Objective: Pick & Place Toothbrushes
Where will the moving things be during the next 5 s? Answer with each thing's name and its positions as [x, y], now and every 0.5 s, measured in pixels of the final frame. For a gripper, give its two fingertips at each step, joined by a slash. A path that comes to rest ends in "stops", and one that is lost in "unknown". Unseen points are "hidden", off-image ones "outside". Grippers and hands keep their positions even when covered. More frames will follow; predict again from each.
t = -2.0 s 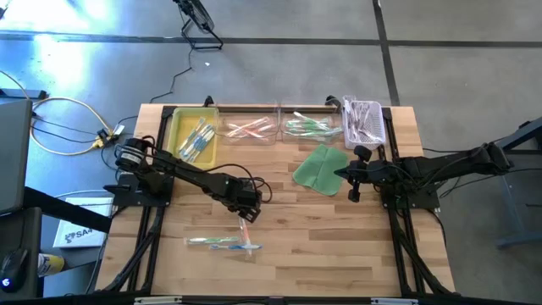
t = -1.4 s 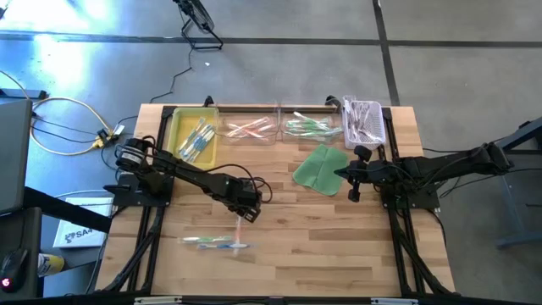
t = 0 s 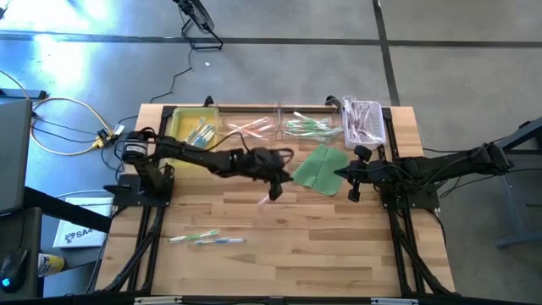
pink toothbrush: [274, 191] [279, 170] [270, 155] [258, 143] [246, 130] [244, 128] [244, 128] [245, 128] [246, 128] hidden [246, 128]
robot's left gripper: [293, 178]/[293, 179] [300, 160]/[300, 160] [282, 131]/[282, 132] [263, 103]/[264, 104] [258, 99]/[259, 100] [257, 105]/[257, 105] [258, 105]/[259, 107] [259, 99]/[262, 105] [271, 124]/[272, 131] [271, 153]/[270, 161] [254, 177]/[251, 185]

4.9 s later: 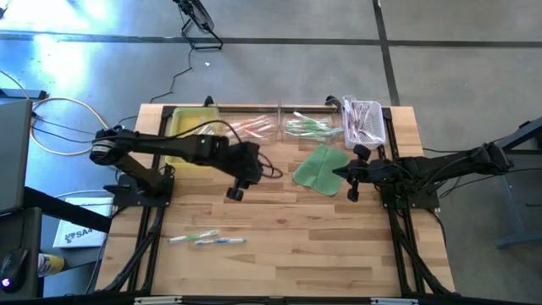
robot's left gripper: [260, 175]/[257, 183] [253, 186]/[249, 195] [258, 192]/[254, 201] [260, 194]/[256, 203] [260, 204]/[255, 212] [231, 199]/[227, 207] [233, 198]/[230, 207] [233, 194]/[231, 203] [225, 203]/[223, 211] [214, 228]/[213, 235] [211, 229]/[211, 237]
robot's right gripper: [333, 171]/[333, 171] [328, 179]/[328, 179] [327, 178]/[327, 178] [327, 179]/[327, 179] [327, 180]/[327, 180] [327, 180]/[327, 180] [327, 180]/[327, 180] [327, 180]/[327, 180] [327, 180]/[327, 180] [327, 181]/[327, 181] [324, 183]/[324, 183]

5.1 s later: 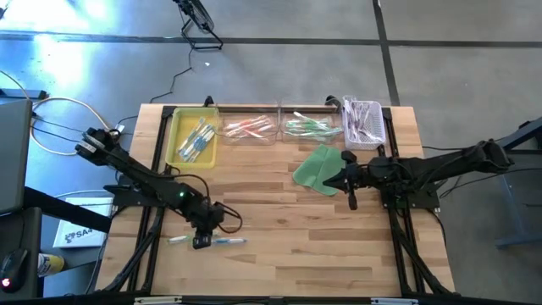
green toothbrush: [194, 236] [194, 236] [194, 236] [194, 236] [196, 232] [204, 222] hidden [278, 128] [281, 129] stops
robot's left gripper: [211, 228]/[211, 235] [210, 228]/[210, 236] [213, 230]/[213, 238] [213, 233]/[213, 235] [215, 233]/[215, 233] [224, 225]/[224, 225] [254, 189]/[254, 189] [281, 136]/[281, 136] [287, 128]/[287, 128] [287, 129]/[287, 129] [288, 134]/[288, 134]
robot's right gripper: [323, 183]/[323, 183] [322, 183]/[322, 183] [322, 183]/[322, 183] [322, 183]/[322, 183] [322, 183]/[322, 183] [322, 183]/[322, 183] [322, 183]/[322, 183] [322, 182]/[322, 182] [323, 155]/[323, 155] [307, 154]/[308, 149] [284, 142]/[289, 129]

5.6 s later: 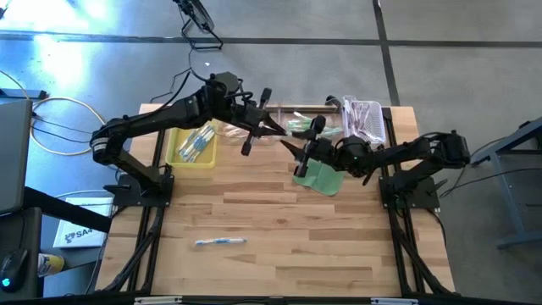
green toothbrush: [285, 134] [285, 134] [285, 134] [285, 134] [286, 131] [287, 125] [291, 117] [303, 120] [305, 122] stops
robot's left gripper: [288, 134]/[288, 134] [288, 134]/[288, 134] [289, 131]/[287, 135] [290, 126]/[286, 138] [288, 128]/[283, 141] [269, 127]/[266, 139] [242, 135]/[240, 147] [234, 142]/[232, 154] stops
robot's right gripper: [282, 140]/[285, 133] [283, 138]/[283, 137] [283, 138]/[283, 137] [283, 137]/[283, 137] [283, 134]/[283, 134] [285, 129]/[286, 129] [292, 110]/[292, 110] [306, 108]/[307, 107] [308, 116]/[309, 113] [303, 115]/[307, 108] [291, 138]/[291, 135]

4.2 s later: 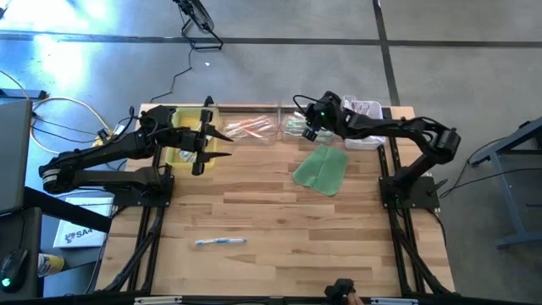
robot's left gripper: [234, 142]/[232, 154] [234, 142]/[232, 155] [234, 142]/[232, 155] [234, 142]/[232, 154] [234, 146]/[233, 157] [237, 175]/[234, 185] [232, 210]/[229, 220] [233, 230]/[229, 240] [237, 240]/[233, 250] [227, 241]/[224, 251] [222, 239]/[221, 249]
robot's right gripper: [306, 115]/[310, 110] [297, 119]/[300, 113] [289, 152]/[289, 151] [292, 162]/[292, 162] [295, 167]/[295, 167] [299, 163]/[299, 163] [299, 169]/[299, 169] [298, 167]/[298, 167] [299, 172]/[299, 172] [299, 181]/[299, 181] [299, 177]/[299, 177]

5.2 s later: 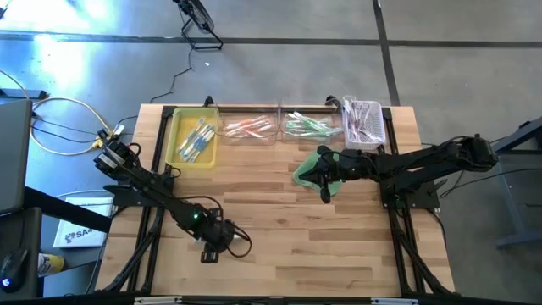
blue toothbrush: [220, 241] [220, 241] [221, 239] [234, 225] [227, 204] [215, 181] [196, 158] [187, 147] [184, 141] [187, 138] [185, 133]
robot's left gripper: [221, 236]/[220, 246] [222, 237]/[222, 246] [222, 240]/[222, 242] [234, 234]/[234, 234] [250, 197]/[250, 198] [230, 181]/[230, 181] [204, 167]/[204, 167] [185, 142]/[185, 143] [186, 142]/[187, 142] [184, 141]/[184, 141] [185, 132]/[185, 133]
robot's right gripper: [299, 177]/[299, 177] [299, 177]/[299, 177] [299, 177]/[299, 177] [299, 178]/[299, 178] [300, 180]/[300, 179] [300, 179]/[300, 179] [299, 178]/[299, 178] [298, 177]/[298, 177] [297, 172]/[297, 172] [296, 165]/[296, 165] [296, 163]/[296, 163]

